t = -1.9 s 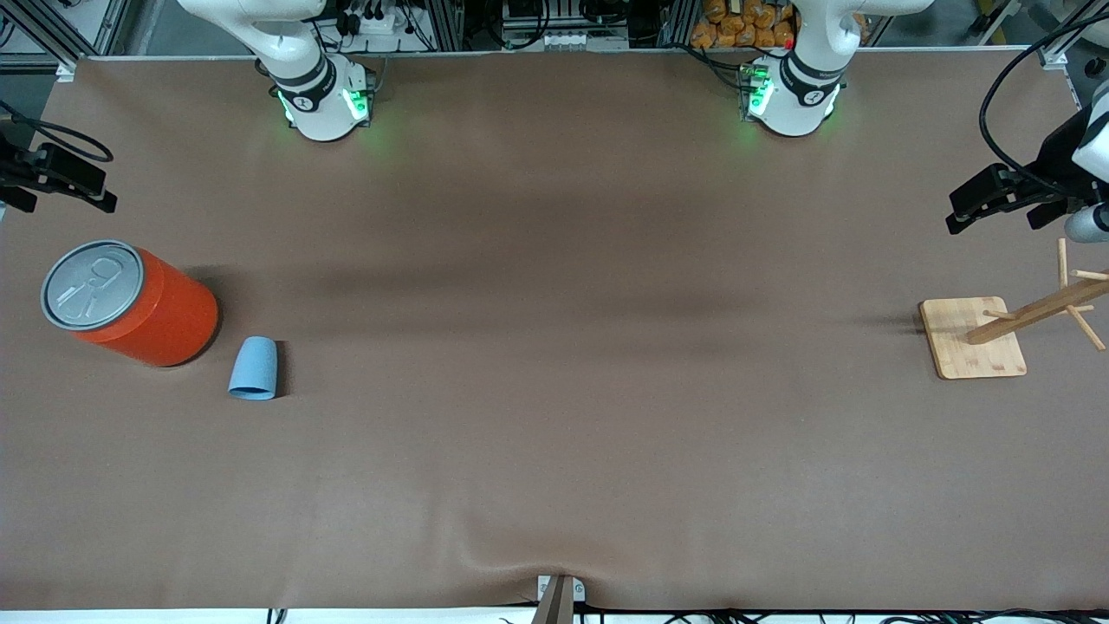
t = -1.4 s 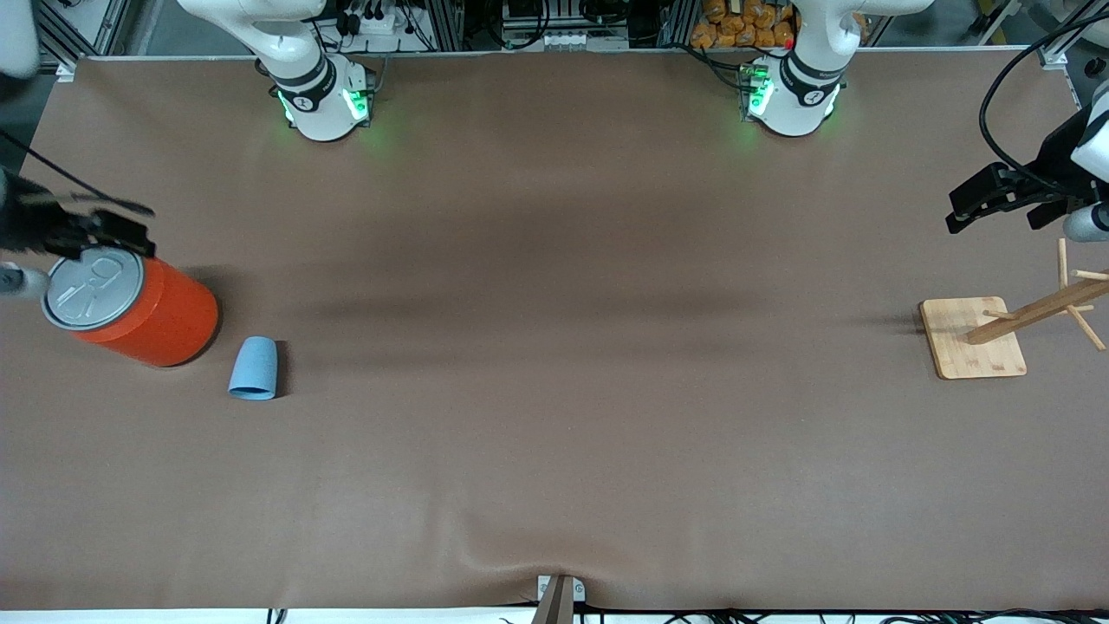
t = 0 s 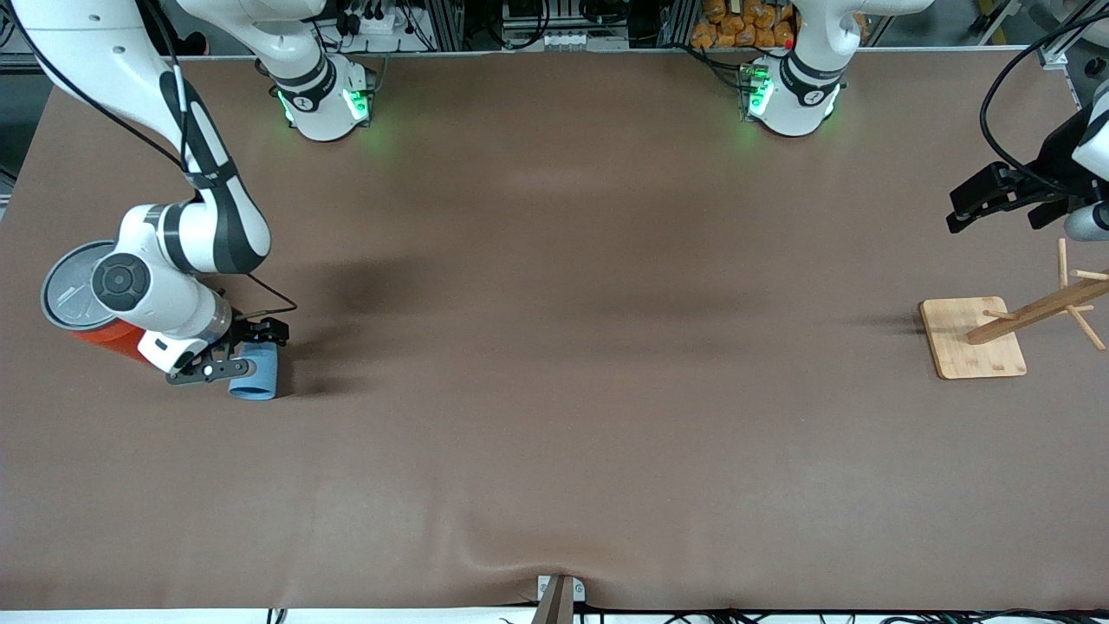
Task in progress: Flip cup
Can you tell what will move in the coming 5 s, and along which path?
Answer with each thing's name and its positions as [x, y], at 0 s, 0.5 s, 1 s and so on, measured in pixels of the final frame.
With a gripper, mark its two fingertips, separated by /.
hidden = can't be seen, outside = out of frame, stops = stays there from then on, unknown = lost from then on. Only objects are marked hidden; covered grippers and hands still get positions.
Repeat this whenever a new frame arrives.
light blue cup: [255, 367] [253, 369] [248, 369] [300, 367] [356, 365] [412, 362] [496, 325] [512, 320] [526, 318] [528, 323] [529, 328]
robot's left gripper: [953, 227]/[1028, 223] [953, 227]/[1028, 223] [954, 227]/[1029, 223] [955, 227]/[1030, 223] [955, 227]/[1030, 223] [955, 227]/[1030, 223] [955, 227]/[1030, 223] [953, 228]/[1028, 223] [949, 228]/[1024, 224] [916, 235]/[987, 235] [815, 272]/[876, 276]
robot's right gripper: [231, 348]/[279, 341] [218, 373]/[265, 362] [222, 379]/[267, 368] [228, 375]/[264, 364] [249, 397]/[284, 373] [379, 382]/[400, 346] [498, 341]/[503, 304] [520, 341]/[520, 307] [528, 339]/[527, 302] [528, 342]/[531, 302] [529, 340]/[538, 299]

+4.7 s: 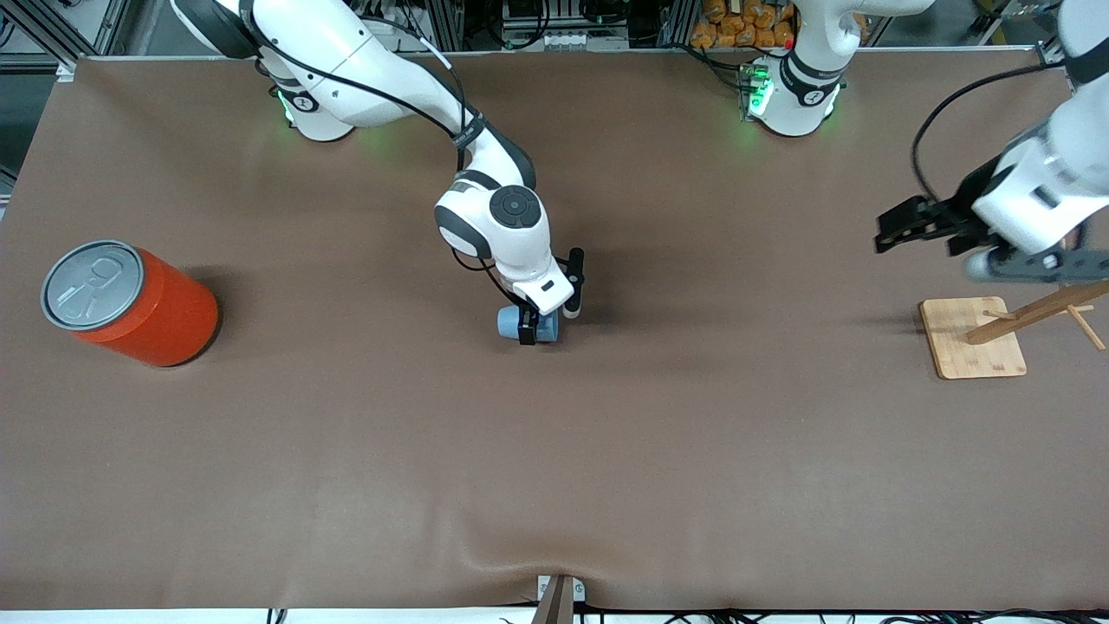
light blue cup: [529, 324] [529, 330] [529, 336] [528, 342] stops
robot's left gripper: [881, 246]/[948, 248] [788, 285]/[847, 288] [708, 320]/[756, 321] [650, 326]/[689, 321] [623, 345]/[657, 335] [597, 344]/[624, 337] [576, 344]/[596, 343] [554, 339]/[571, 340] [548, 343]/[563, 345] [543, 347]/[557, 349] [528, 341]/[540, 343]
robot's right gripper: [530, 340]/[534, 300] [527, 336]/[541, 295] [499, 329]/[530, 292] [410, 320]/[457, 290] [235, 319]/[296, 300] [117, 275]/[184, 268] [61, 226]/[133, 223] [56, 216]/[123, 218] [35, 211]/[108, 212] [19, 196]/[96, 197] [21, 196]/[98, 197]

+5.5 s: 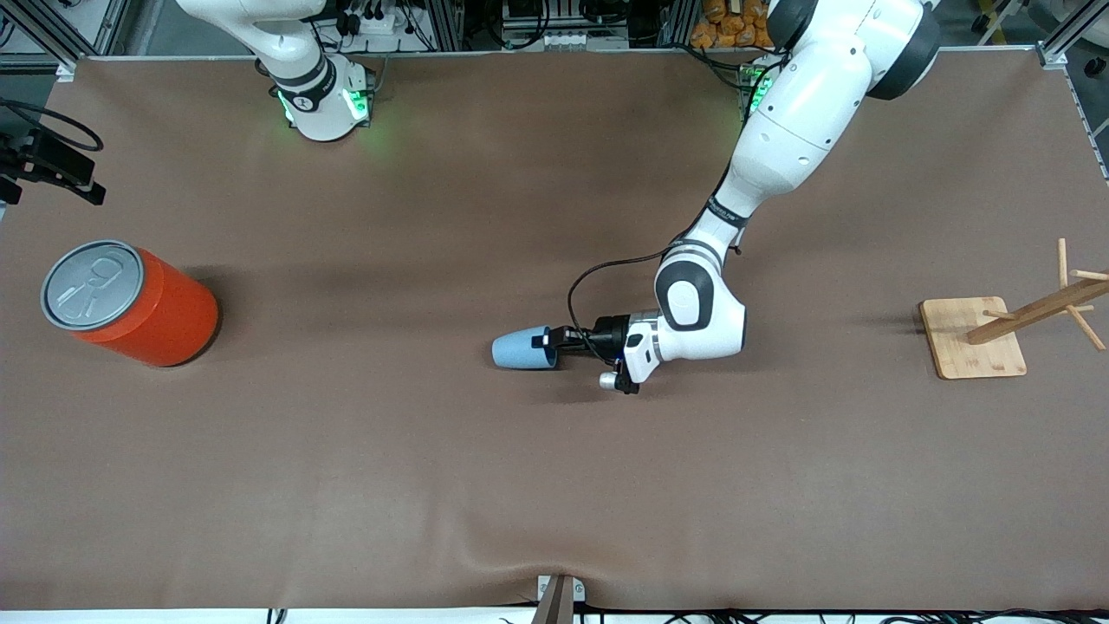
light blue cup: [525, 348] [535, 363] [593, 375] [710, 380] [789, 376] [828, 370] [837, 364] stops
robot's left gripper: [531, 343]/[532, 343] [536, 359]/[537, 359] [583, 368]/[585, 369] [710, 371]/[712, 371] [807, 369]/[810, 369] [823, 366]/[826, 366] [825, 358]/[827, 358] [829, 358]/[831, 358] [819, 360]/[836, 360] [841, 373]/[894, 370] [911, 346]/[974, 341]

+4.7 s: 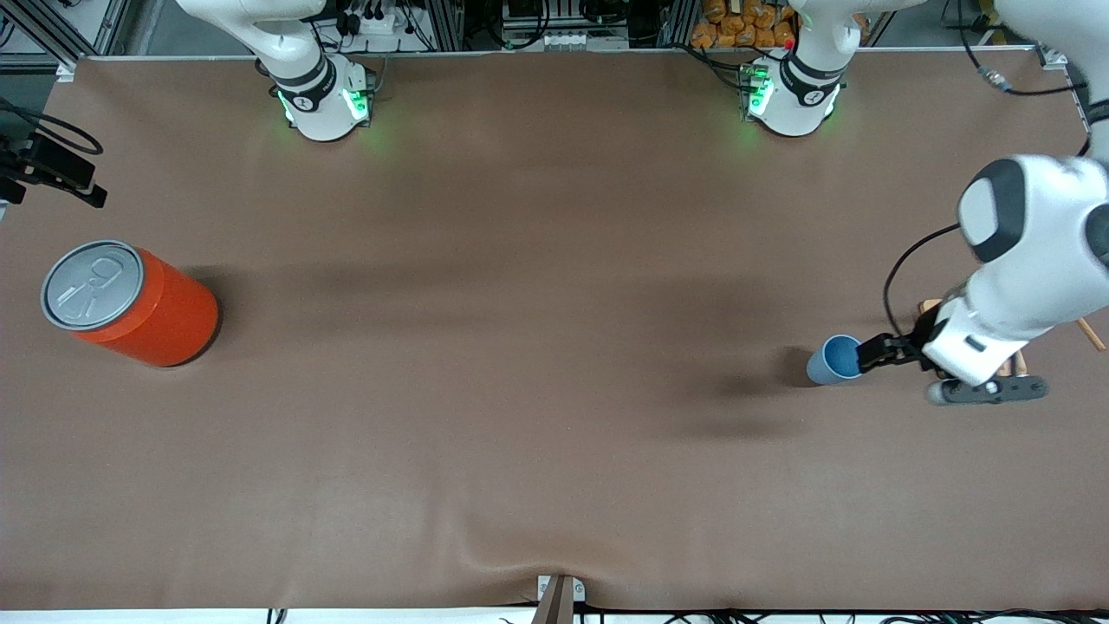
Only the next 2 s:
robot's left gripper: [864, 368]/[921, 365] [931, 327]/[997, 322] [952, 257]/[1024, 252] [944, 241]/[1018, 237] [946, 234]/[1020, 230]

